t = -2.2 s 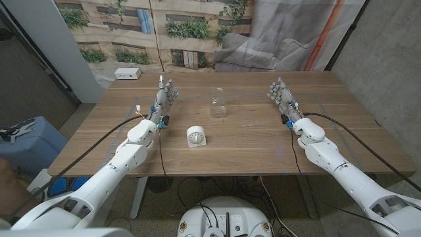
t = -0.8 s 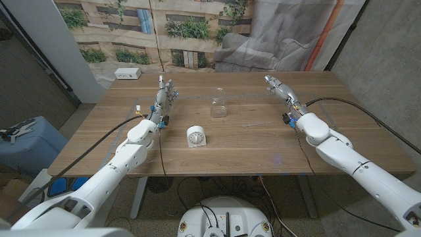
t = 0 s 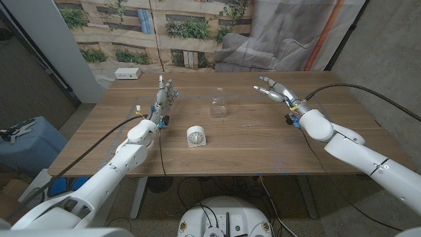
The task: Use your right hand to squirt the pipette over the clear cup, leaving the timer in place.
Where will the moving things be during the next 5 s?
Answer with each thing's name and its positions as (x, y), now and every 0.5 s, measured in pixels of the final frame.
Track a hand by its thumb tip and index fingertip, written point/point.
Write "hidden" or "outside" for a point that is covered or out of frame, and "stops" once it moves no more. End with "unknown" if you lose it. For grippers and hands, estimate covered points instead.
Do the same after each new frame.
right robot hand: (255, 87)/(261, 78) (250, 97)/(254, 83) (248, 106)/(250, 88) (248, 113)/(248, 95) (248, 118)/(248, 101) (247, 121)/(249, 105) (246, 124)/(248, 109) (246, 126)/(247, 113) (246, 128)/(246, 116) (246, 128)/(246, 118) (247, 128)/(246, 119)

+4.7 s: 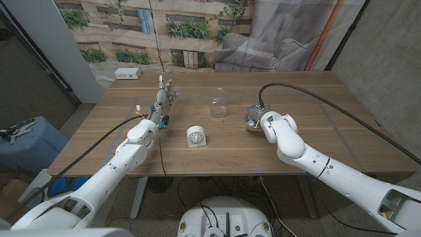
clear plastic pipette: (256, 124) (256, 124) (256, 124) (256, 124) (256, 125) (256, 125) (256, 126) (256, 125) (255, 123) (254, 119) (252, 112)
right robot hand: (247, 128)/(246, 118) (247, 127)/(246, 120) (246, 126)/(245, 121) (245, 125)/(245, 122) (245, 125)/(245, 122) (245, 125)/(245, 122) (245, 125)/(245, 122) (245, 123)/(245, 120) (245, 118)/(245, 116) (244, 113)/(245, 111) (243, 106)/(244, 104)

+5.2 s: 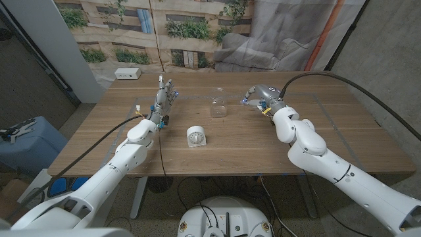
clear plastic pipette: (251, 109) (247, 101) (244, 94) (241, 88) (237, 82) (232, 79) (226, 76) (223, 75) (220, 77) (218, 81) (217, 86)
right robot hand: (243, 103)/(244, 101) (241, 94)/(242, 92) (239, 86)/(241, 83) (238, 78)/(239, 75) (237, 71)/(237, 68) (232, 67)/(233, 65) (227, 63)/(228, 61) (223, 63)/(224, 60) (220, 64)/(221, 62) (218, 68)/(219, 66) (216, 73)/(218, 71)

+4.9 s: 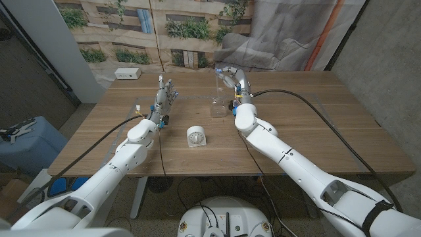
clear plastic pipette: (217, 86) (217, 90) (217, 93) (218, 95) stops
right robot hand: (216, 72)/(218, 70) (215, 76)/(217, 74) (215, 80)/(217, 78) (217, 83)/(218, 81) (218, 85)/(219, 83) stops

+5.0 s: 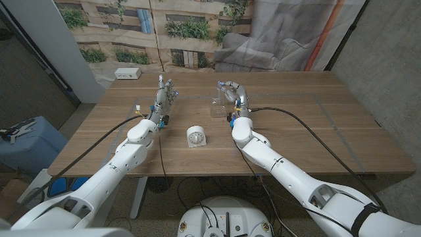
clear plastic pipette: (219, 97) (219, 97) (220, 96) (220, 94) (220, 91) (221, 86) (223, 80) (226, 75) (232, 70) (239, 70) (245, 70)
right robot hand: (219, 86)/(220, 83) (219, 85)/(221, 82) (220, 84)/(222, 82) (220, 82)/(222, 80) (221, 78)/(223, 76) (222, 73)/(224, 71) (224, 67)/(226, 65) (228, 62)/(230, 60) (234, 58)/(236, 56) (242, 57)/(244, 55) (248, 57)/(250, 55)

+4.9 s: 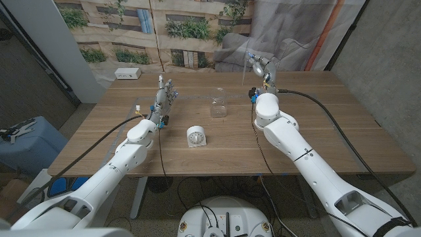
clear plastic pipette: (245, 70) (247, 72) (250, 74) (251, 76) (251, 79) (250, 81) (250, 83) stops
right robot hand: (247, 57)/(249, 55) (250, 59)/(252, 57) (252, 62)/(254, 60) (254, 66)/(256, 64) (253, 69)/(256, 67) (253, 71)/(255, 69) (253, 73)/(255, 71) stops

